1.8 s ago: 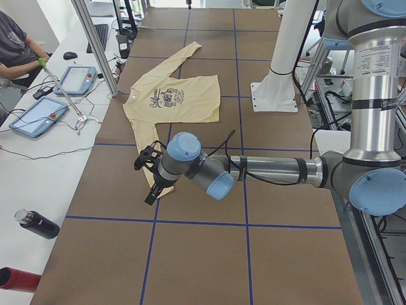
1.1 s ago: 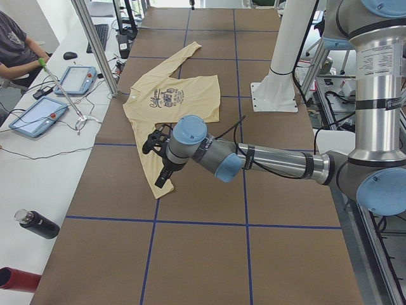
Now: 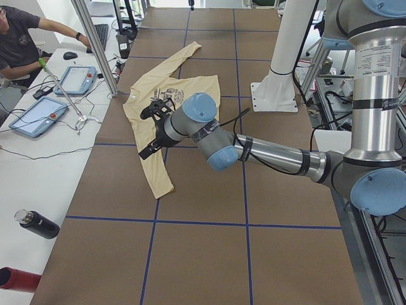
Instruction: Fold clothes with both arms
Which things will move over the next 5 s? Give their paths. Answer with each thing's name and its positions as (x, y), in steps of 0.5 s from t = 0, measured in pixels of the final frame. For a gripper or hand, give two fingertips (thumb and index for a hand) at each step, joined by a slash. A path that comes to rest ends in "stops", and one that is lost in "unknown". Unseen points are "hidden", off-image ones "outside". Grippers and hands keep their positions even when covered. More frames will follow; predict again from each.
human hand: (87, 46)/(91, 48) (87, 44)/(91, 46) (82, 44)/(86, 46) (66, 51)/(70, 53) (50, 57)/(53, 60) (46, 59)/(49, 62) stops
robot's left gripper: (142, 156)/(160, 143) (141, 149)/(159, 136) (137, 146)/(155, 133) (140, 156)/(157, 142) (146, 157)/(163, 143) (151, 164)/(167, 149) stops
robot's right gripper: (193, 11)/(191, 6) (193, 11)/(190, 6) (193, 11)/(191, 7) (193, 14)/(191, 10) (194, 26)/(194, 22) (197, 38)/(198, 33) (196, 40)/(198, 35) (195, 41)/(198, 35) (192, 43)/(196, 38) stops

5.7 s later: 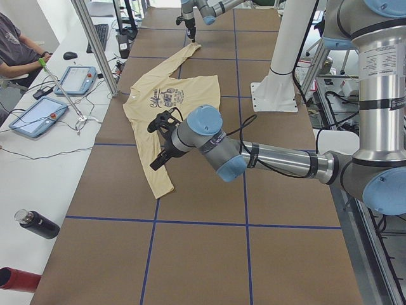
robot's left gripper: (154, 165)/(170, 150) (154, 167)/(170, 152) (155, 168)/(171, 153) (158, 171)/(173, 155) (158, 173)/(173, 156) (160, 176)/(175, 159) (167, 181)/(181, 163) (165, 190)/(175, 172) (161, 189)/(169, 173) (158, 191)/(164, 180) (154, 196)/(158, 188)
robot's right gripper: (195, 43)/(195, 43) (186, 42)/(186, 42) (169, 61)/(169, 61) (160, 80)/(161, 80) (160, 98)/(160, 98) (156, 102)/(157, 101) (154, 98)/(162, 94) (170, 76)/(177, 72) (185, 46)/(190, 43) (189, 38)/(193, 34) (189, 38)/(193, 34)

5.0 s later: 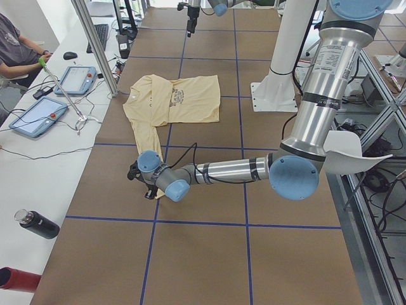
yellow long-sleeve shirt: (166, 111) (166, 111) (166, 111) (166, 111) (166, 111) (166, 111) (166, 110) (167, 108) (168, 105) (169, 103) (170, 102)
robot's left gripper: (154, 196)/(159, 187) (153, 198)/(158, 190) (155, 198)/(159, 190) (155, 199)/(160, 191) (156, 199)/(160, 193) (157, 199)/(160, 193) (158, 195)/(158, 194) (156, 169)/(156, 169) (163, 109)/(163, 109) (175, 77)/(175, 77) (175, 64)/(175, 64)
robot's right gripper: (189, 38)/(193, 34) (189, 38)/(193, 34) (189, 38)/(193, 34) (189, 39)/(193, 35) (189, 39)/(193, 35) (189, 39)/(193, 35) (190, 39)/(193, 35) (190, 38)/(194, 34) (192, 36)/(195, 32) (191, 31)/(193, 26) (189, 29)/(192, 24)

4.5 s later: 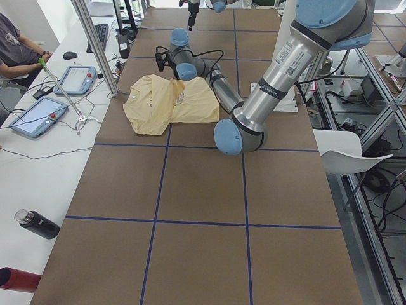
robot's left gripper: (177, 75)/(177, 75) (174, 64)/(174, 64) (171, 66)/(171, 65) (177, 74)/(175, 65) (184, 88)/(183, 79) (183, 95)/(183, 85) (183, 96)/(183, 86) (183, 97)/(183, 87) (183, 97)/(183, 87) (183, 99)/(183, 89) (189, 110)/(188, 101)
robot's right gripper: (190, 31)/(193, 25) (189, 29)/(192, 24) (188, 30)/(191, 25) (191, 38)/(195, 34) (208, 62)/(214, 60) (213, 74)/(220, 72) (211, 78)/(218, 75) (211, 78)/(218, 75) (212, 78)/(218, 75) (214, 77)/(214, 77) (215, 74)/(216, 74)

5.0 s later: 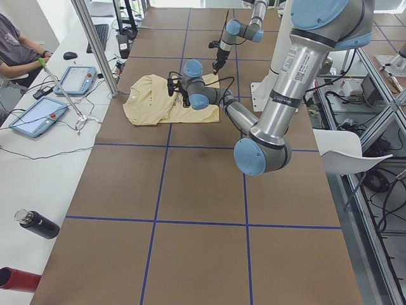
yellow long-sleeve shirt: (171, 100) (171, 100) (171, 100) (171, 100) (171, 100) (172, 99) (175, 98) (184, 95) (181, 96) (179, 96) (176, 97)
robot's left gripper: (189, 110)/(187, 100) (207, 119)/(204, 111) (211, 121)/(209, 115) (215, 121)/(213, 116) (217, 121)/(215, 117) (217, 118)/(217, 118) (225, 109)/(225, 109) (235, 101)/(235, 101) (236, 98)/(236, 98) (213, 97)/(213, 97) (185, 101)/(185, 101)
robot's right gripper: (215, 74)/(216, 74) (216, 74)/(216, 74) (216, 74)/(216, 74) (216, 74)/(216, 74) (217, 75)/(217, 75) (217, 75)/(217, 75) (220, 71)/(221, 71) (232, 64)/(233, 64) (228, 63)/(228, 62) (204, 60)/(204, 60) (187, 59)/(187, 59)

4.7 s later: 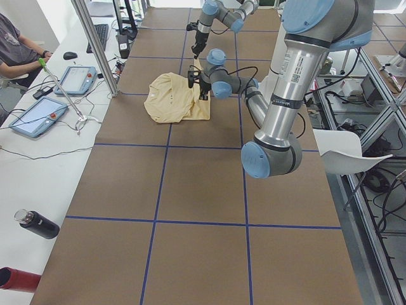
robot's left gripper: (201, 99)/(201, 99) (178, 102)/(178, 102) (163, 108)/(163, 108) (156, 114)/(156, 114) (152, 117)/(152, 116) (145, 117)/(145, 113) (146, 114)/(146, 110) (154, 112)/(154, 107) stops
robot's right gripper: (196, 59)/(196, 59) (182, 59)/(182, 59) (171, 66)/(171, 66) (166, 70)/(166, 70) (163, 72)/(163, 71) (155, 67)/(163, 63) (174, 63)/(184, 62) (190, 69)/(199, 68) (191, 72)/(200, 71) (188, 75)/(197, 75) (190, 76)/(194, 76)

